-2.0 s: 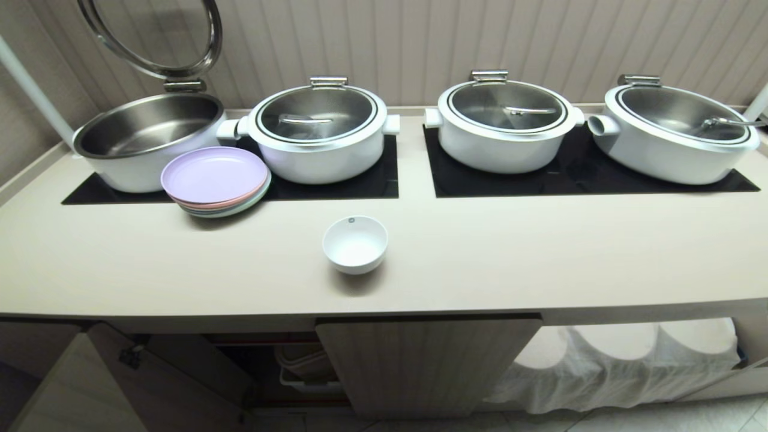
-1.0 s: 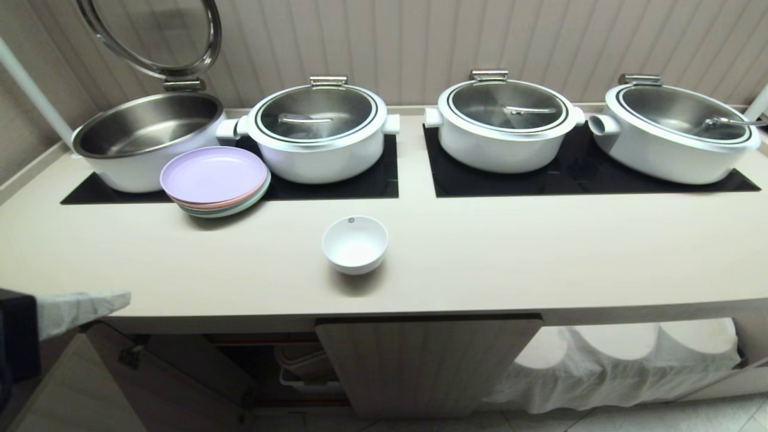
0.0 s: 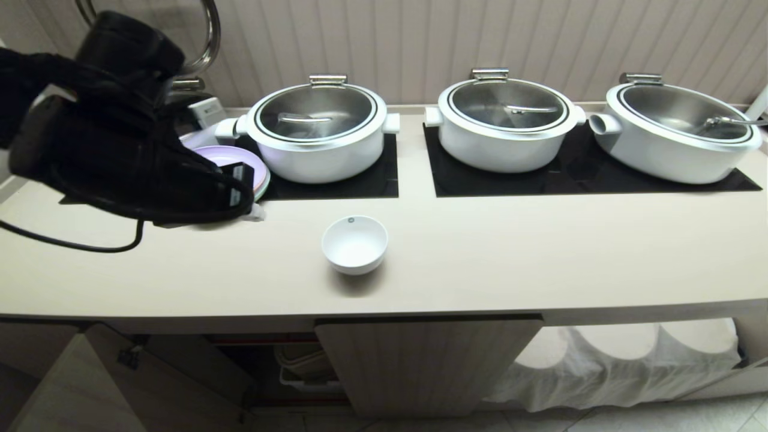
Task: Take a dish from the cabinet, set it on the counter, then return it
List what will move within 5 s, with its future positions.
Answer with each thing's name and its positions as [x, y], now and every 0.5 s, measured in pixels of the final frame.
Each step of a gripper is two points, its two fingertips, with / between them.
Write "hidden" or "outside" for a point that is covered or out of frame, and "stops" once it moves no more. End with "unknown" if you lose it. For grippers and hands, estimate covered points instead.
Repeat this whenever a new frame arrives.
robot's left gripper: [257, 215]/[259, 215] [300, 214]/[302, 214] [319, 216]/[323, 216] [306, 219]/[343, 212] [297, 227]/[346, 218] [300, 235]/[352, 227] [303, 243]/[356, 235] [303, 247]/[357, 239] [305, 252]/[358, 245] [310, 255]/[363, 248] [313, 254]/[363, 247]

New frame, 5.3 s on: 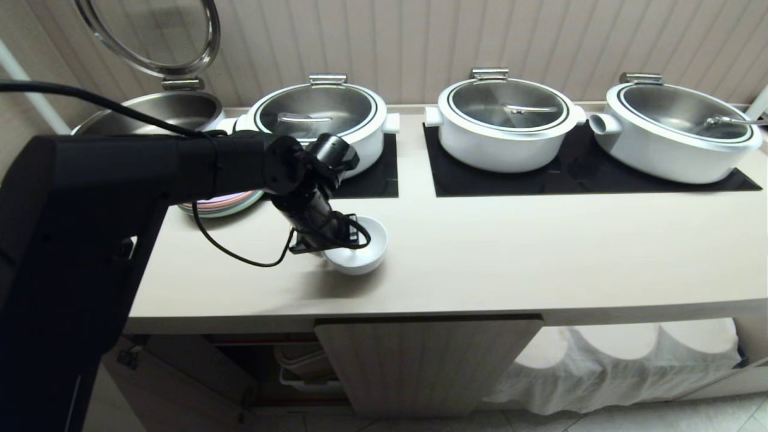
small white bowl: [355, 245] [356, 239] [357, 233] [351, 230] [323, 232] [274, 230] [212, 232] [182, 283] [140, 378] [137, 406] [135, 426]
robot's left gripper: [322, 251]/[353, 247] [333, 246]/[339, 245] [331, 242]/[336, 240] [322, 239]/[327, 236] [291, 243]/[297, 241] [234, 248]/[242, 245] [171, 242]/[179, 239] [141, 281]/[150, 279] [91, 394]/[100, 393] outside outside

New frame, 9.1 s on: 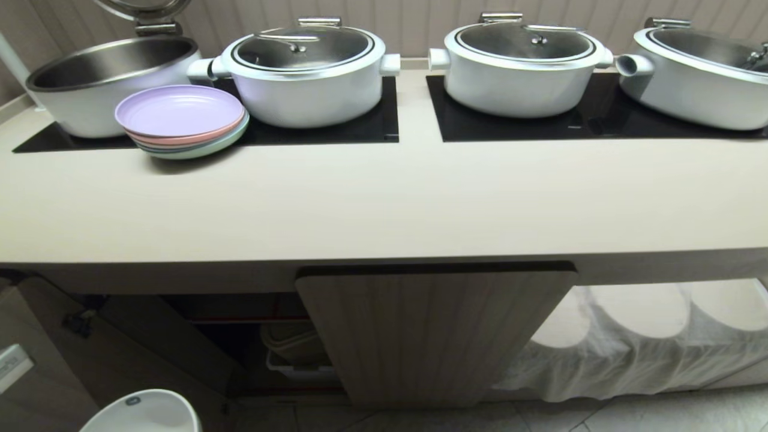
small white bowl: [139, 426] [140, 426] [140, 426] [140, 426] [141, 427] [142, 423] [145, 401] [148, 379] [160, 351] [180, 318] [195, 289]
robot's left gripper: outside outside outside outside outside outside outside [102, 413]/[110, 409] [119, 375]/[126, 369] [147, 347]/[153, 341] [166, 316]/[171, 311]

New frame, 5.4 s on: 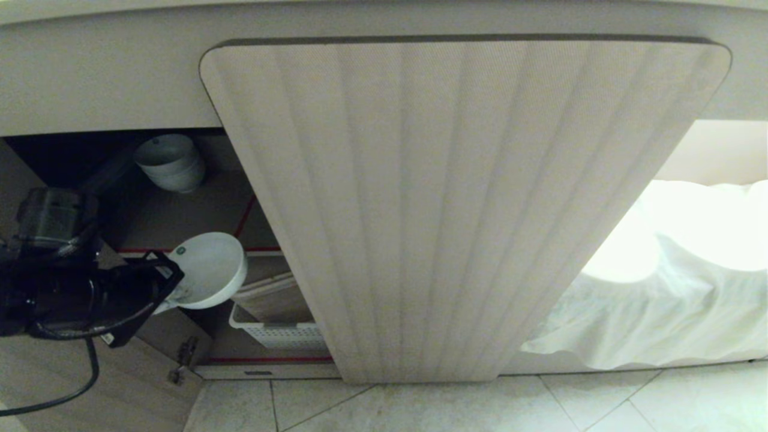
small white bowl: [204, 271] [212, 262] [218, 255] [224, 248] [229, 240] [235, 232] [240, 225] [245, 219] [248, 216] stops
robot's left gripper: [176, 299]/[181, 293] [187, 289]/[192, 284] [192, 285]/[196, 280] [197, 275]/[201, 270] [206, 261]/[210, 256] [213, 256]/[216, 252] [217, 245]/[221, 241] [224, 237]/[228, 233] [227, 238]/[230, 233] [229, 236]/[233, 232] [232, 234]/[235, 230]

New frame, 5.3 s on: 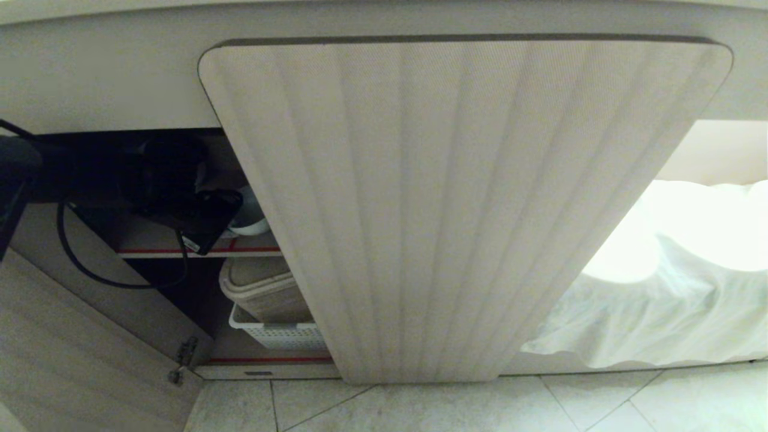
robot's left gripper: [233, 234]/[236, 230] [235, 234]/[238, 230] [235, 235]/[239, 229] [227, 244]/[247, 216] [224, 245]/[249, 209] [220, 248]/[248, 208] [217, 246]/[246, 205] [214, 237]/[244, 195] [210, 235]/[244, 194] [204, 227]/[241, 190] [197, 213]/[238, 181]

